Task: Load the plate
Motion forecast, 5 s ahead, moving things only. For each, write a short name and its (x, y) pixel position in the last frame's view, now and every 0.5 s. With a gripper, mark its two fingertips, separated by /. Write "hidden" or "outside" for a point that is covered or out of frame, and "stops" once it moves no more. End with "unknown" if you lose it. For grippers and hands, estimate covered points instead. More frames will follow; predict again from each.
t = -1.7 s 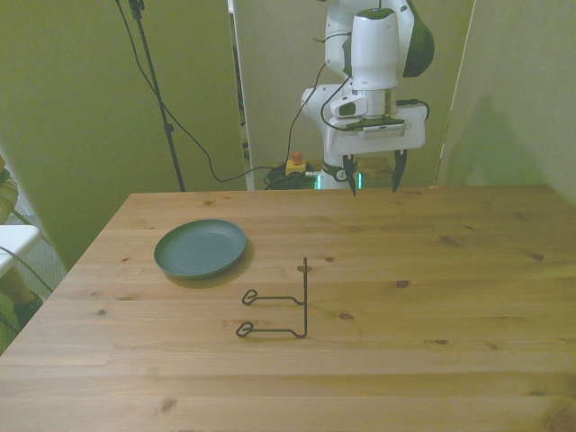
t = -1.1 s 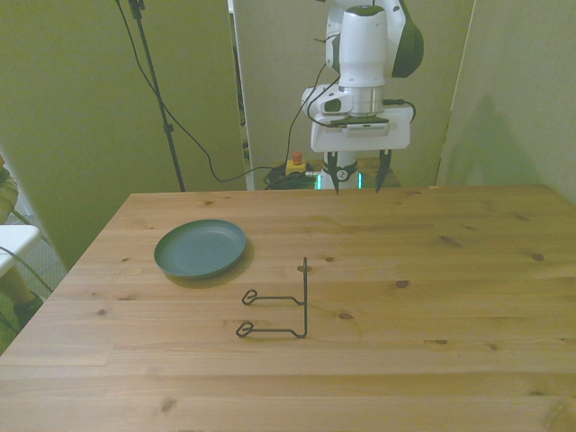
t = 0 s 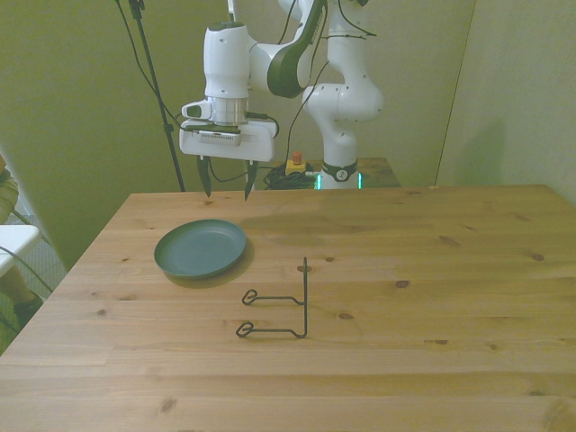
teal plate: (200, 248) (200, 248) (200, 248) (200, 248) (200, 248) (198, 248) (195, 248) (187, 248) (177, 243) (173, 233) (183, 222)
robot gripper: (209, 197)/(246, 201) (202, 214)/(241, 217) (203, 226)/(243, 230) (210, 236)/(249, 240) (210, 244)/(250, 249) (212, 247)/(245, 251) (216, 248)/(240, 251) (220, 249)/(230, 251) (215, 241)/(218, 242) (211, 219)/(215, 221) (223, 192)/(228, 193)

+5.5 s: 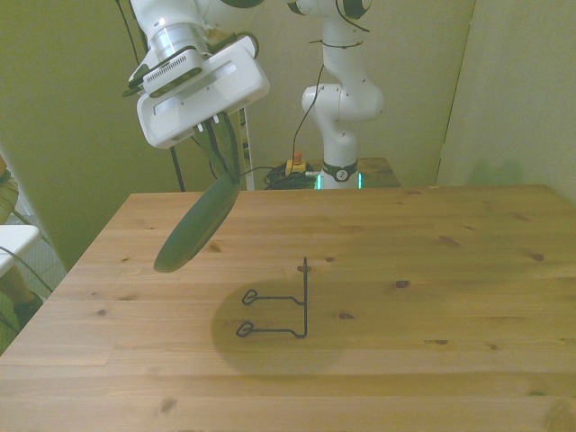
teal plate: (197, 223) (220, 234) (242, 243) (263, 246) (274, 249) (274, 258) (269, 266) (266, 270) (264, 274) stops
robot gripper: (232, 184)/(238, 184) (245, 186)/(251, 186) (260, 189)/(266, 188) (276, 189)/(281, 187) (282, 192)/(287, 189) (280, 203)/(285, 200) (275, 213)/(280, 211) (271, 219)/(276, 217) (269, 224)/(274, 221) (270, 227)/(276, 224) (275, 229)/(281, 225)

